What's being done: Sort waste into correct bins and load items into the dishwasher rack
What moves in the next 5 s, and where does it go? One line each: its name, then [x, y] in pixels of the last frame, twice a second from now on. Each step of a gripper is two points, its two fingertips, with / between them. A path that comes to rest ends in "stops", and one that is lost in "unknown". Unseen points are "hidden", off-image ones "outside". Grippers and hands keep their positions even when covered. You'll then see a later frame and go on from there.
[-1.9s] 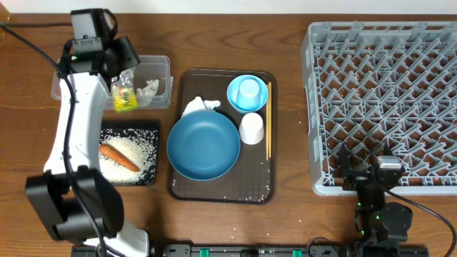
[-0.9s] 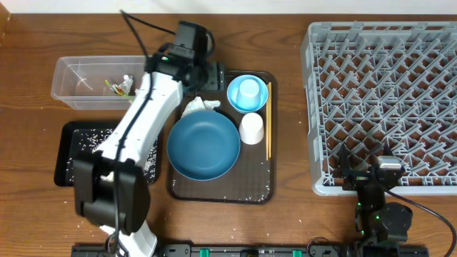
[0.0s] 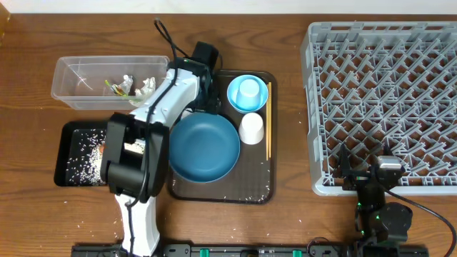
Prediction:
crumpled white napkin: [199, 108] [201, 110] [191, 63] [124, 80] stops
robot's left gripper: [189, 105]/[211, 109] [202, 109]/[203, 109] [182, 60]/[183, 60] [93, 65]/[118, 54] [79, 81]/[104, 59] [53, 113]/[78, 81] stops
robot's right gripper: [343, 145]/[382, 146] [343, 145]/[382, 146] [343, 145]/[382, 146] [343, 145]/[382, 146] [343, 145]/[382, 146] [344, 145]/[384, 147] [349, 140]/[387, 144] [341, 154]/[359, 135] [314, 107]/[338, 100] [242, 116]/[275, 108] [238, 121]/[270, 116]

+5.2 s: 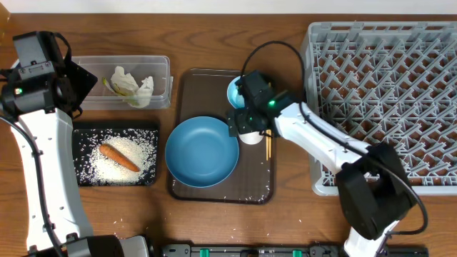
large dark blue plate: [202, 151] [203, 133] stops
pale pink cup: [251, 128] [251, 127] hidden hidden [456, 89] [447, 91] [446, 101] hidden [446, 101] stops
robot's right gripper: [231, 126]/[262, 120] [240, 125]/[259, 122] [250, 98]/[271, 94] [378, 35]/[402, 42] outside outside [454, 69]/outside [331, 41]/[361, 47] [233, 69]/[264, 63] [237, 83]/[263, 79] [240, 88]/[258, 86]

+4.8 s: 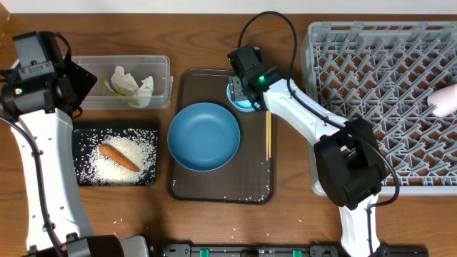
light blue cup: hidden [264, 57] [350, 65] [436, 81] [430, 93] [418, 95] [415, 97] [412, 100] stops
robot's right gripper: [238, 88]/[261, 85] [243, 81]/[262, 79] [379, 18]/[405, 25] outside [431, 78]/[449, 91] [419, 76]/[442, 93] [409, 68]/[434, 86] [275, 44]/[306, 45] [217, 92]/[237, 87] [223, 98]/[240, 96] [233, 94]/[233, 94]

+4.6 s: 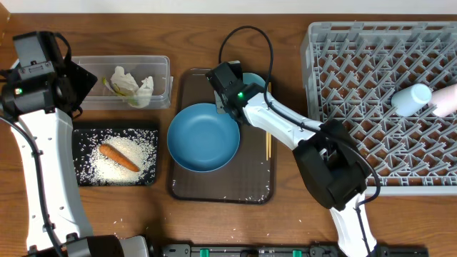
small light blue bowl: [247, 91] hidden hidden [371, 35] [372, 38] [373, 40] [378, 42] [390, 52] [394, 62] stops
robot's right gripper: [226, 97]/[237, 95] [233, 87]/[233, 87] [305, 7]/[305, 7] [370, 25]/[370, 25] [388, 31]/[388, 31] [379, 28]/[379, 28] [387, 33]/[387, 34] [400, 46]/[403, 56] [440, 19]/outside [284, 49]/[316, 53] [192, 141]/[219, 120]

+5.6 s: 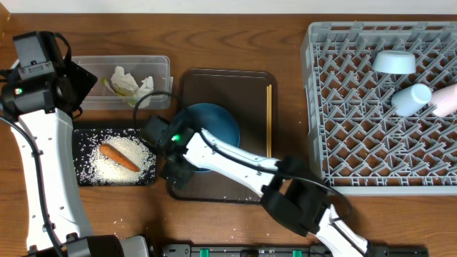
large dark blue plate: [204, 137] [210, 135] [251, 111] [318, 97] [354, 108] [384, 121] [381, 110] [386, 109] [394, 131] [401, 150] [402, 161]
robot's right gripper: [179, 179]/[195, 155] [192, 163]/[192, 163] [200, 127]/[200, 127] [310, 79]/[310, 79] [349, 90]/[349, 90] [391, 102]/[391, 102] [393, 96]/[393, 96] [392, 98]/[392, 98] [417, 99]/[434, 118] [434, 110]/[456, 136] [406, 104]/[432, 124]

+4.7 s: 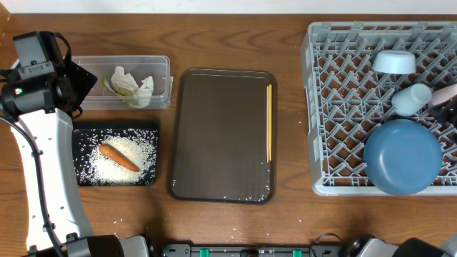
robot's right gripper: [431, 110]/[454, 135] [384, 102]/[413, 119] [336, 98]/[367, 105] [250, 104]/[278, 102] [243, 114]/[267, 115] [247, 114]/[271, 116] [247, 113]/[270, 115] [246, 113]/[270, 115] [247, 115]/[270, 117] [247, 116]/[271, 117] [243, 116]/[267, 118]

